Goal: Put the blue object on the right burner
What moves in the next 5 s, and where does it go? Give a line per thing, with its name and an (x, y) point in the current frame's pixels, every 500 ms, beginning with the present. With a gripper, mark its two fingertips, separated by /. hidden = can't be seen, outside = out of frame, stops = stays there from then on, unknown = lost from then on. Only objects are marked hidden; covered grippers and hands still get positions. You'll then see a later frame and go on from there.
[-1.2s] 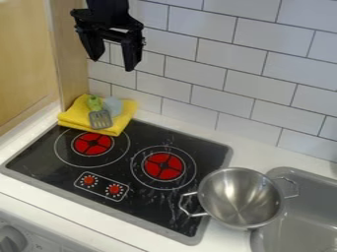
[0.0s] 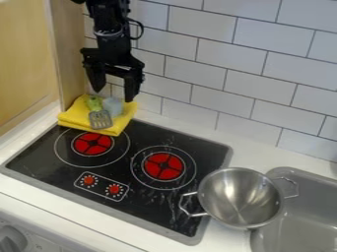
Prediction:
light blue cube: (113, 107) (113, 107) (113, 107) (113, 107) (114, 106) (116, 91) (117, 79) (125, 90) (145, 119) (155, 147) (156, 159)
black robot gripper: (97, 92)/(128, 102) (100, 97)/(126, 105) (102, 103)/(124, 109) (104, 107)/(122, 113) (106, 106)/(123, 111) (107, 90)/(125, 96) (107, 78)/(127, 84) (114, 89)/(135, 97) (135, 116)/(155, 125) (143, 144)/(164, 154) (144, 156)/(166, 167)

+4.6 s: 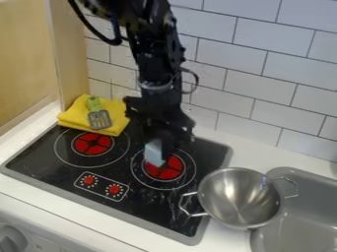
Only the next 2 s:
light blue cube: (156, 153) (155, 161) (155, 166) stops
black robot gripper: (144, 149)/(165, 160) (144, 157)/(166, 168) (140, 162)/(169, 175) (137, 161)/(175, 176) (142, 132)/(179, 147)

